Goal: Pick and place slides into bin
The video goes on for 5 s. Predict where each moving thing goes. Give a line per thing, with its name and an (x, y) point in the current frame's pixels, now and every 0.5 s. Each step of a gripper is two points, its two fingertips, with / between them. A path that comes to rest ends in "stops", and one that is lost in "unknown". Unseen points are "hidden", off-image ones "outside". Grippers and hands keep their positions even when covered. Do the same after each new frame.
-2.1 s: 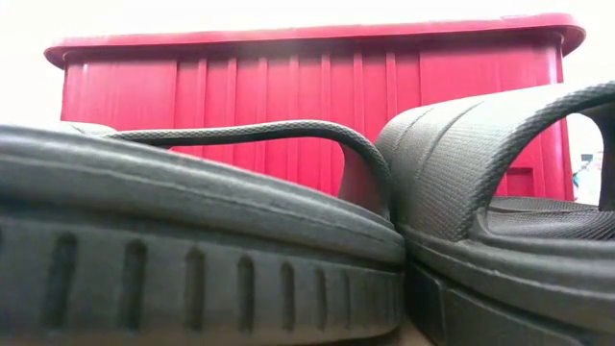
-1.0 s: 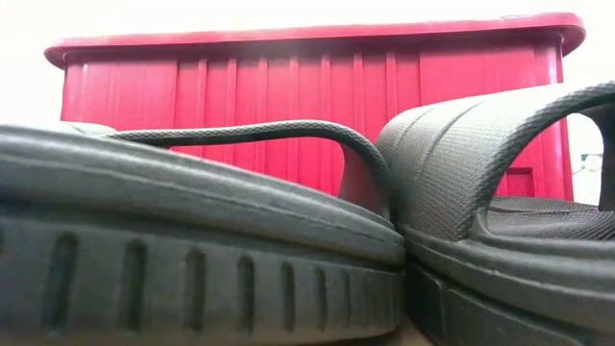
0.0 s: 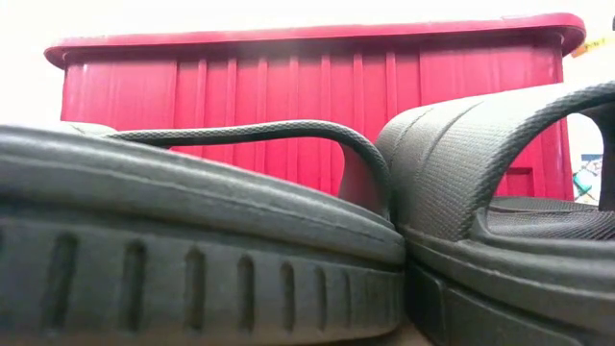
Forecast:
black slide sandal: hidden hidden hidden hidden hidden hidden hidden hidden hidden (605, 24) (559, 15)

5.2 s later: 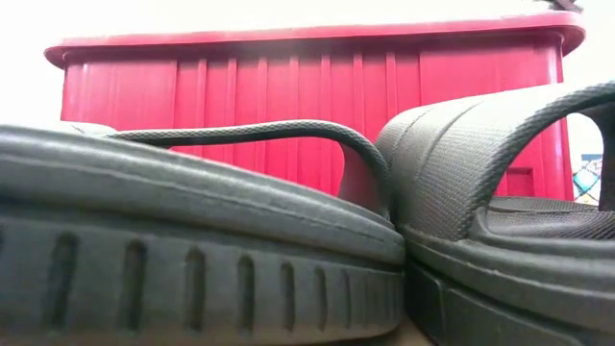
right gripper: outside (418, 53)/(428, 53) (409, 79)/(420, 79) (400, 105)/(413, 105) (397, 123)/(420, 123) (404, 130)/(442, 130) (406, 118)/(445, 118) (418, 72)/(456, 72) outside outside outside

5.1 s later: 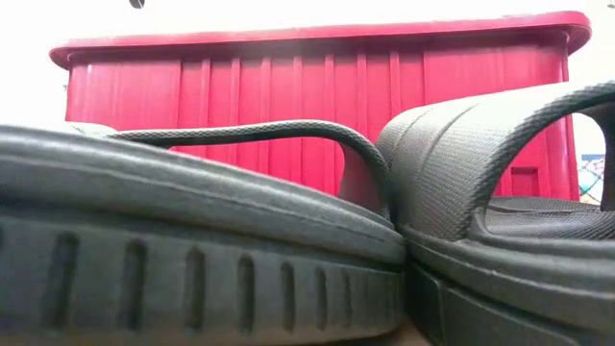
right gripper: outside outside outside outside outside outside (418, 67)/(430, 67) (404, 80)/(419, 80) (380, 100)/(401, 100) (356, 121)/(383, 121) outside

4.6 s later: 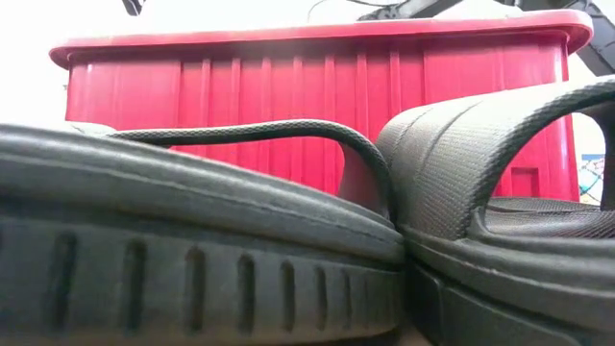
left gripper: (132, 15)/(137, 15) (131, 16)/(137, 16) (130, 17)/(136, 17) (130, 17)/(135, 17) (186, 42)/(201, 41) (242, 67)/(267, 65) (270, 87)/(300, 85) (279, 103)/(311, 103) (288, 120)/(322, 120) (283, 132)/(310, 132) (284, 139)/(300, 139)
right gripper: (351, 125)/(380, 125) outside outside outside outside (466, 16)/(478, 16) (467, 17)/(479, 17) stops

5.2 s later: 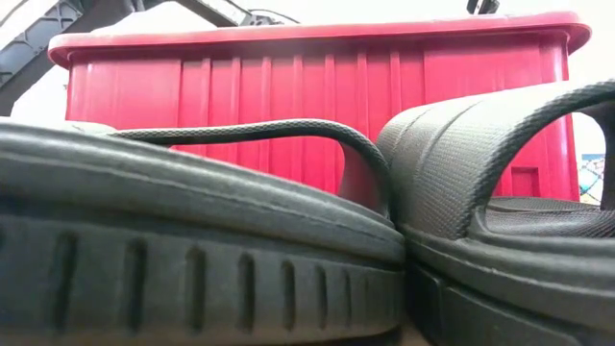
left gripper: (288, 139)/(298, 139) (296, 131)/(306, 131) (298, 130)/(311, 130) (293, 125)/(327, 125) (327, 72)/(356, 72) outside outside outside outside outside outside
right gripper: (471, 17)/(483, 17) (470, 17)/(483, 17) (466, 17)/(479, 17) (465, 17)/(478, 17) (468, 17)/(479, 17) (471, 14)/(478, 14) (423, 46)/(447, 46) (404, 72)/(437, 72) (384, 91)/(418, 91) (380, 111)/(414, 111) (387, 127)/(421, 127)

